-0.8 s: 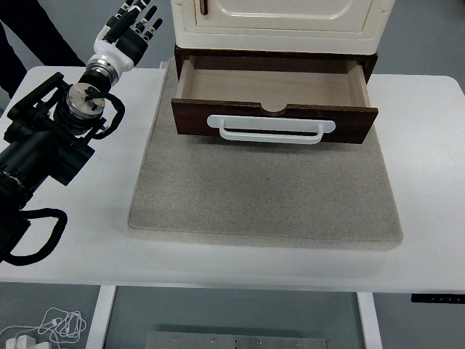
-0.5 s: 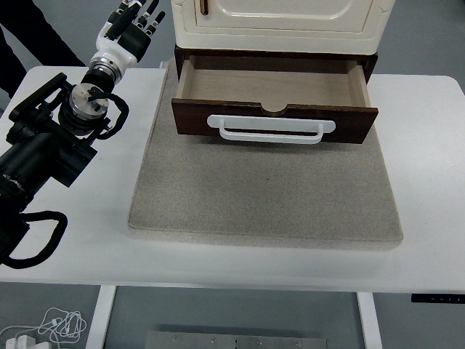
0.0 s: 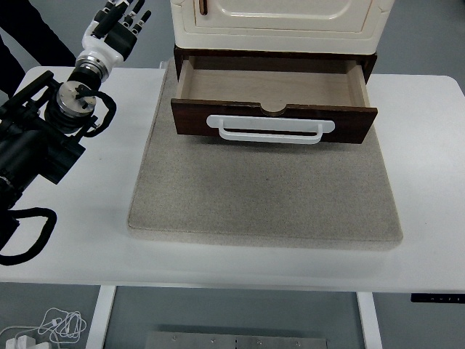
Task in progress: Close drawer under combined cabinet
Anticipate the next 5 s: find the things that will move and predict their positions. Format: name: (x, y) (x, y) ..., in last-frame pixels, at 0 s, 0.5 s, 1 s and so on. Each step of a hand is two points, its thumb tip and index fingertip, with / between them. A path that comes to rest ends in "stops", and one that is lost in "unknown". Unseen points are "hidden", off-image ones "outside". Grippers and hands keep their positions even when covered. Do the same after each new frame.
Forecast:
black and white robot hand: (125, 4)/(120, 0) outside outside outside outside outside (266, 252)/(328, 198) (255, 240)/(310, 193) (251, 225)/(298, 182) (250, 212)/(293, 169) (248, 199)/(287, 156)

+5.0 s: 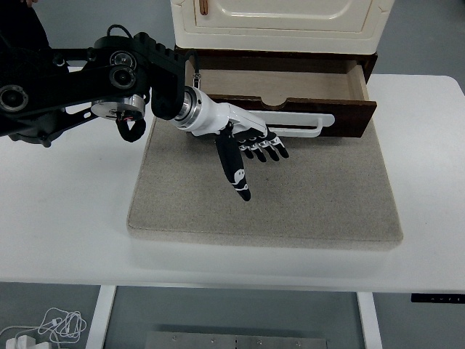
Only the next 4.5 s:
dark wooden drawer with white handle: (274, 97) (274, 91) (274, 86) (274, 81) (274, 77) stops
black and white robot hand: (248, 200)/(287, 156) (243, 186)/(279, 143) (239, 172)/(271, 129) (237, 160)/(265, 117) (239, 152)/(262, 108) (252, 152)/(281, 107) (269, 156)/(306, 108) outside outside outside

